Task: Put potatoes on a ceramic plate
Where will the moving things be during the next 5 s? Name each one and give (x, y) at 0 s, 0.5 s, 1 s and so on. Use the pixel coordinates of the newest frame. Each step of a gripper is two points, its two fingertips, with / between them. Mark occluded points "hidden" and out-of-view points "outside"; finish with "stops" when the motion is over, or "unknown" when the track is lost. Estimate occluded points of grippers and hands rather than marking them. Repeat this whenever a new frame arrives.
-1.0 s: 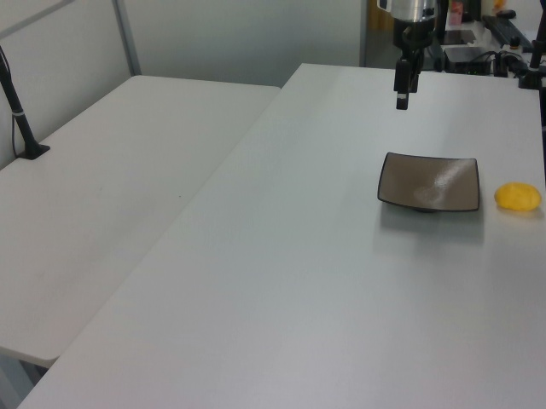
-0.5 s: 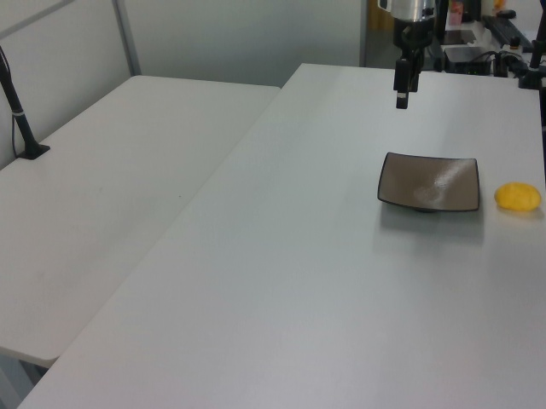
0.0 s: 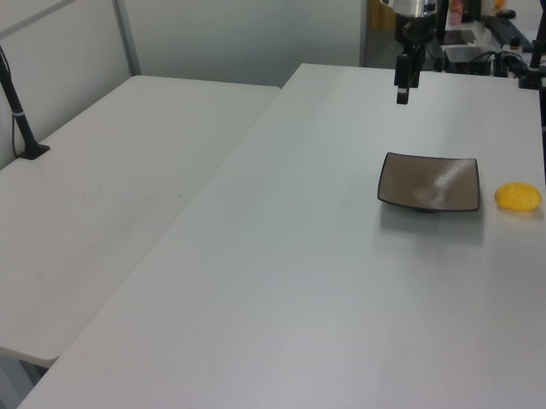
yellow potato: (518, 197) (518, 197) (518, 197) (518, 197) (518, 197) (518, 197) (518, 197) (518, 197) (517, 196) (513, 179) (488, 150)
gripper: (414, 90)/(404, 105) (443, 88)/(436, 104) (493, 125)/(491, 143) (513, 140)/(514, 157) (515, 164)/(517, 183) (518, 171)/(521, 191) (516, 178)/(519, 199) (516, 182)/(520, 203) (517, 186)/(519, 201) (514, 169)/(516, 183) (488, 139)/(488, 151)

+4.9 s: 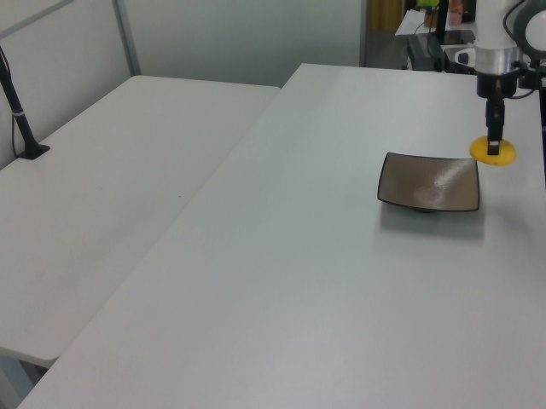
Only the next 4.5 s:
yellow potato: (493, 151) (468, 147) (435, 171) (429, 178) (428, 181) (426, 185) stops
gripper: (493, 142)/(493, 155) (469, 138)/(468, 149) (455, 142)/(450, 157) (451, 136)/(446, 152) (436, 98)/(427, 111) (412, 87)/(400, 99) (406, 93)/(395, 106) (406, 103)/(394, 118) (407, 112)/(395, 128) (408, 111)/(396, 127)

